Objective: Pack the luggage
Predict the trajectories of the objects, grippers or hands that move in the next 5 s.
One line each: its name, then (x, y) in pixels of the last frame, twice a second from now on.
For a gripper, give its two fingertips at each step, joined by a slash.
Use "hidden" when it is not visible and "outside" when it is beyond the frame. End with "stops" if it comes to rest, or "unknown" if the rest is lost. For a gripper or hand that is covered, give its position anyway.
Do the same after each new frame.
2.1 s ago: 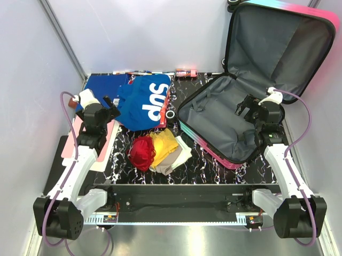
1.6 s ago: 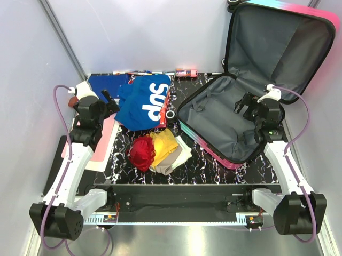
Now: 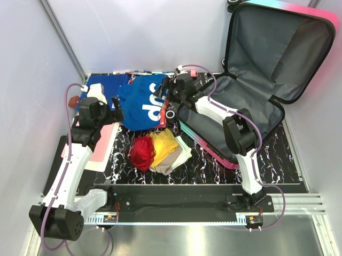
blue shirt with white lettering: (144, 102) (144, 102) (144, 102) (144, 102) (144, 102) (143, 102) (142, 101) (142, 101) (150, 102) (161, 104) (173, 104)
robot's right gripper: (155, 94)/(168, 98) (157, 96)/(169, 100) (157, 97)/(168, 101) (157, 97)/(167, 101) (157, 97)/(166, 100) (154, 92)/(163, 95) (158, 94)/(159, 94) (159, 93)/(159, 93) (165, 89)/(165, 89) (179, 91)/(179, 91) (193, 94)/(193, 94)

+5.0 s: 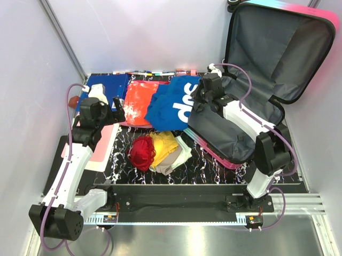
blue shirt with white lettering: (173, 104) (184, 104) (198, 105) (210, 112) (214, 116) (218, 120) (215, 119) (213, 116) (214, 116) stops
robot's right gripper: (193, 94)/(193, 94) (207, 98)/(207, 98) (221, 107)/(221, 107) (234, 116)/(234, 116) (238, 120)/(249, 126) (234, 117)/(249, 125) (229, 124)/(234, 127) (225, 120)/(228, 121) (221, 112)/(235, 120) (223, 98)/(239, 104) (176, 90)/(190, 89)

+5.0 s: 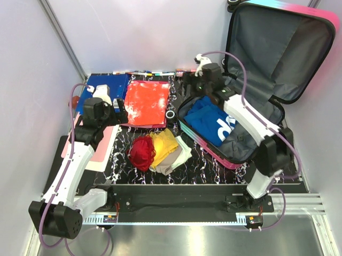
robot's right gripper: (178, 91)/(193, 90) (158, 93)/(170, 93) (158, 94)/(170, 94) (158, 99)/(170, 100) (157, 99)/(164, 99) (157, 100)/(165, 101) (159, 100)/(161, 100) (158, 99)/(158, 99) (151, 94)/(151, 94) (158, 102)/(163, 103) (159, 103)/(166, 104)

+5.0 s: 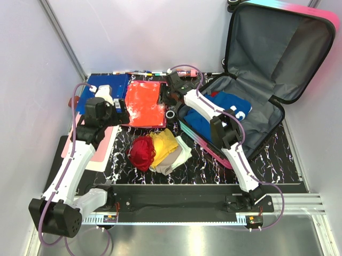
orange tie-dye garment: (145, 104) (145, 104) (145, 104) (144, 103) (142, 102) (150, 94) (185, 91) (204, 87) (220, 89) (223, 92) (223, 95)
robot's right gripper: (159, 103)/(166, 104) (158, 103)/(166, 104) (156, 103)/(164, 104) (159, 102)/(159, 102) (155, 97)/(155, 97) (157, 85)/(157, 85) (201, 85)/(201, 85) (222, 85)/(222, 85) (239, 93)/(239, 93) (239, 99)/(239, 99) (239, 103)/(239, 103)

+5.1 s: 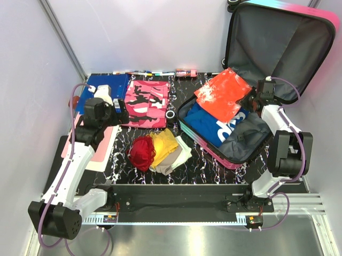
robot's right gripper: (239, 103)/(239, 103) (239, 105)/(239, 105) (238, 109)/(238, 109) (234, 107)/(245, 116) (238, 91)/(250, 100) (225, 104)/(236, 112) (209, 92)/(221, 98) (165, 86)/(177, 87) (150, 91)/(163, 92) (159, 97)/(171, 98) (159, 101)/(171, 102)

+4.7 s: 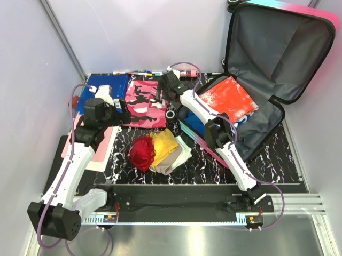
pink camouflage garment: (146, 104) (146, 104) (145, 104) (144, 104) (143, 103) (153, 106) (167, 108) (181, 104) (189, 101) stops
robot's right gripper: (159, 98)/(172, 99) (158, 101)/(170, 102) (160, 101)/(162, 101) (160, 100)/(160, 100) (154, 91)/(154, 91) (161, 91)/(161, 91) (180, 89)/(180, 89) (204, 89)/(204, 89) (213, 88)/(213, 88) (213, 93)/(213, 93) (203, 94)/(208, 95)

